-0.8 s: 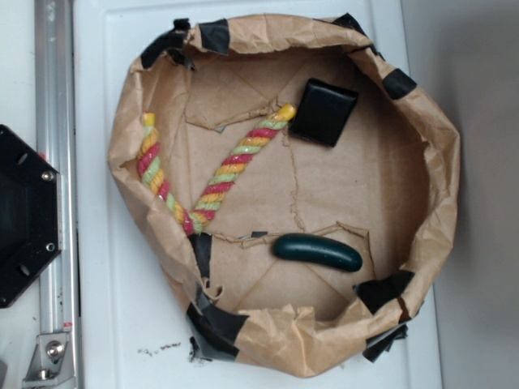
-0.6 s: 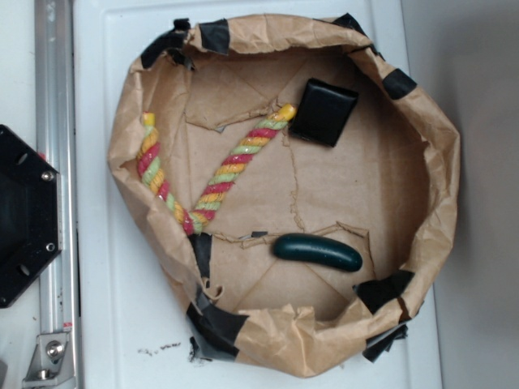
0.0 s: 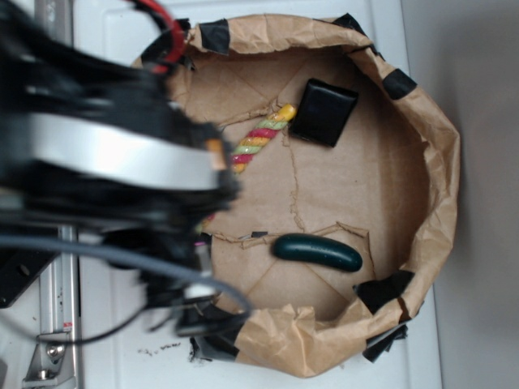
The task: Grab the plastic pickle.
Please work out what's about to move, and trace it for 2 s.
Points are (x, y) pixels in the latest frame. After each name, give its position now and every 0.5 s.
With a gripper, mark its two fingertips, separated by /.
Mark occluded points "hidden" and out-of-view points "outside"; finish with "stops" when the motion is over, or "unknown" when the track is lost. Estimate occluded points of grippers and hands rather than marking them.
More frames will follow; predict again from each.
dark green plastic pickle: (317, 251) (317, 251) hidden hidden (305, 176)
black robot gripper: (166, 138)/(146, 235) (299, 124)/(295, 220) (323, 182)/(315, 259) (318, 195)/(309, 256) (314, 166)/(307, 216)

